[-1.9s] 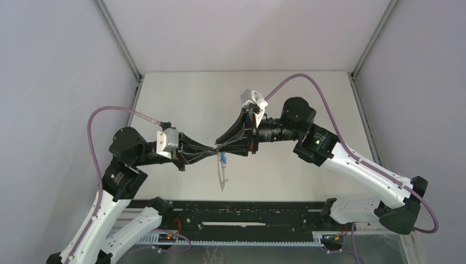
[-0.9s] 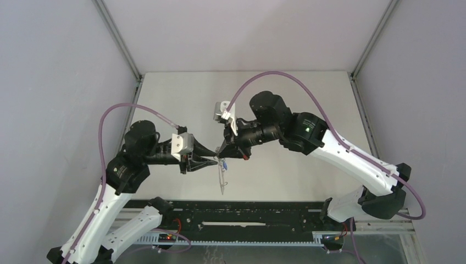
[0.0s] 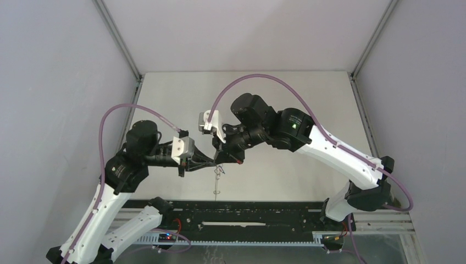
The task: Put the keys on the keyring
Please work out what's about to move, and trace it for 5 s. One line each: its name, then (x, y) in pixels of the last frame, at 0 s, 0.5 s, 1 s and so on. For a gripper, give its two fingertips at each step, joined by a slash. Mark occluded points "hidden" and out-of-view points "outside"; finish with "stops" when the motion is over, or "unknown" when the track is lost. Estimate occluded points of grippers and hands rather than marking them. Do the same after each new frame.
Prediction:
large metal keyring plate: (217, 177) (218, 171) (221, 166) (220, 166) (220, 166) (219, 165) (219, 166) (219, 164) (215, 150) (211, 137) (212, 140)
blue-headed key: (221, 170) (224, 164) (224, 157) (223, 157) (224, 156) (224, 154) (224, 153) (224, 151) (220, 144) (215, 136) (221, 134)
robot's left gripper: (217, 163)/(217, 163) (218, 158)/(218, 158) (218, 150)/(218, 150) (217, 150)/(217, 150) (217, 150)/(217, 150) (217, 149)/(217, 149) (217, 150)/(217, 150) (217, 150)/(217, 150) (214, 133)/(214, 133) (211, 128)/(211, 128) (200, 118)/(213, 145)
robot's right gripper: (214, 162)/(214, 162) (229, 155)/(232, 143) (224, 150)/(224, 142) (222, 149)/(221, 144) (221, 146)/(221, 146) (222, 146)/(222, 146) (219, 146)/(219, 146) (219, 147)/(219, 142) (228, 160)/(236, 138) (215, 159)/(222, 149) (221, 151)/(221, 151)

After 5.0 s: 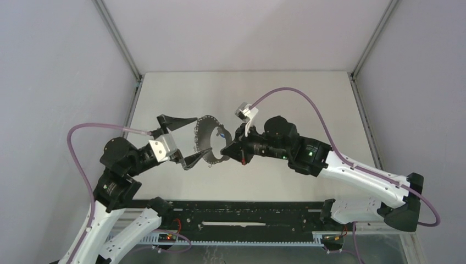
large metal keyring plate: (213, 140) (226, 130) (222, 135) (220, 137) (219, 143) (224, 156) (225, 166) (223, 168) (222, 154) stops
blue-headed key: (221, 134) (234, 118) (229, 121) (227, 124) (226, 133) (228, 156) (230, 172) (236, 190) (237, 182) (231, 186) (233, 181)
robot's left gripper: (199, 119)/(212, 146) (198, 137)/(205, 165) (214, 150)/(212, 164) (215, 155)/(215, 156) (215, 157)/(215, 157) (216, 160)/(216, 160) (217, 164)/(217, 164) (211, 143)/(215, 163) (208, 142)/(213, 161) (208, 138)/(212, 148) (212, 139)/(213, 144)
robot's right gripper: (222, 150)/(222, 150) (234, 141)/(234, 141) (230, 145)/(230, 145) (229, 146)/(229, 146) (231, 145)/(236, 145) (245, 168)/(248, 143) (227, 179)/(227, 156) (223, 164)/(223, 164) (221, 147)/(221, 147) (217, 151)/(217, 151) (218, 151)/(218, 151)

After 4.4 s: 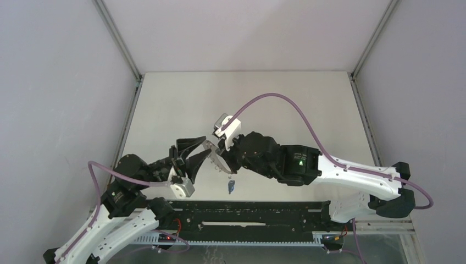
large metal keyring plate: (219, 156) (221, 156) (222, 156) (221, 157) (222, 158) (223, 159) (223, 160) (217, 167) (218, 164) (222, 167) (223, 178)
blue-headed key: (231, 187) (233, 181) (233, 179) (231, 182) (231, 185) (234, 180) hidden (216, 196) (224, 170) (225, 167) (230, 187)
robot's left gripper: (207, 138)/(212, 149) (212, 140)/(214, 145) (211, 140)/(212, 143) (209, 141)/(209, 141) (211, 141)/(213, 147) (213, 145)/(213, 145) (213, 143)/(213, 143) (213, 146)/(213, 146) (217, 157)/(217, 157) (218, 161)/(218, 161) (218, 161)/(218, 161)
robot's right gripper: (217, 151)/(217, 151) (218, 151)/(218, 151) (219, 151)/(219, 151) (217, 152)/(217, 152) (217, 153)/(217, 153) (218, 153)/(218, 153) (219, 154)/(219, 154) (213, 163)/(217, 157) (227, 155)/(234, 140) (220, 176)/(223, 157) (217, 163)/(217, 163)

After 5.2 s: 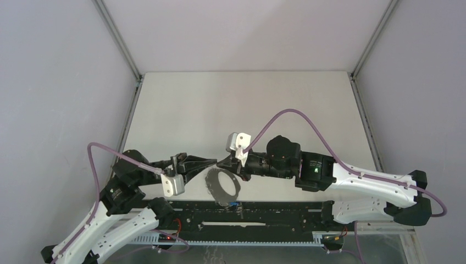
large metal keyring plate: (222, 186) (223, 186) (223, 186) (223, 186) (223, 186) (223, 184) (225, 171) (228, 159) (232, 170) (232, 171) (230, 185)
blue-headed key: (235, 206) (241, 207) (241, 207) (241, 207) (241, 207) (240, 203) (236, 180) (232, 156) (235, 177) (228, 179) (233, 213)
robot's left gripper: (218, 161)/(218, 161) (210, 138)/(215, 152) (207, 159)/(208, 172) (212, 161)/(209, 172) (215, 162)/(213, 169) (215, 164)/(215, 165) (215, 165)/(215, 165) (220, 148)/(220, 148) (224, 156)/(224, 156) (227, 160)/(227, 160) (228, 161)/(228, 161)
robot's right gripper: (217, 164)/(217, 164) (231, 177)/(237, 168) (242, 172)/(250, 164) (249, 163)/(257, 157) (252, 159)/(258, 155) (255, 158)/(259, 156) (258, 155)/(260, 154) (254, 158)/(258, 155) (248, 156)/(250, 151) (241, 163)/(242, 158) (232, 164)/(232, 159)

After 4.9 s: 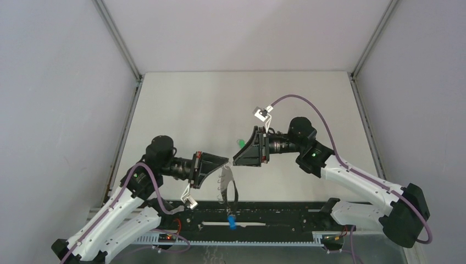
large metal keyring plate: (229, 187) (236, 174) (235, 180) (239, 176) (242, 172) (237, 176) (238, 175) (237, 175) (233, 176) (231, 183) (239, 170)
blue-headed key: (232, 222) (242, 174) (236, 199) (235, 197) (247, 181) (241, 194) (241, 188) (245, 182) (229, 193) (224, 203) hidden
robot's left gripper: (228, 161)/(228, 161) (229, 160)/(229, 160) (229, 159)/(229, 159) (223, 146)/(220, 151) (224, 143)/(221, 156) (230, 152)/(228, 163) (232, 156)/(230, 163) (231, 162)/(231, 165) (231, 165)/(231, 165) (232, 169)/(232, 169) (236, 160)/(236, 160)
robot's right gripper: (233, 163)/(233, 159) (230, 165)/(230, 162) (227, 162)/(227, 162) (236, 156)/(236, 156) (240, 156)/(240, 156) (237, 159)/(237, 159) (232, 161)/(232, 161) (231, 162)/(231, 162) (230, 163)/(230, 163) (233, 161)/(238, 146) (247, 169)/(253, 150)

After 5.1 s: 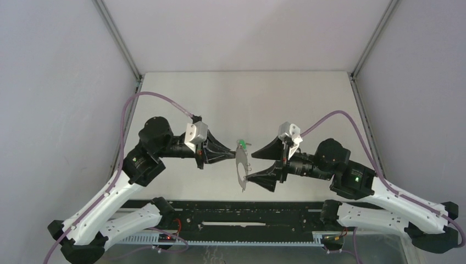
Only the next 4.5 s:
large metal keyring plate: (242, 167) (243, 160) (242, 172) (239, 179) (235, 181) (231, 184) stops
blue-headed key: hidden hidden (251, 194) (246, 196) (238, 199) (231, 202) (235, 199) (235, 194) (229, 201) (232, 197)
robot's left gripper: (236, 155)/(236, 155) (237, 152)/(237, 152) (236, 163)/(236, 163) (235, 168)/(235, 168) (234, 170)/(234, 170) (233, 171)/(233, 171) (233, 168)/(233, 168) (230, 168)/(230, 168) stops
robot's right gripper: (246, 177)/(251, 156) (240, 182)/(247, 157) (241, 167)/(245, 144) (243, 166)/(245, 154) (240, 173)/(241, 160) (236, 180)/(237, 165) (232, 172)/(235, 158) (232, 167)/(233, 155) (227, 171)/(227, 164) (226, 166)/(226, 166)

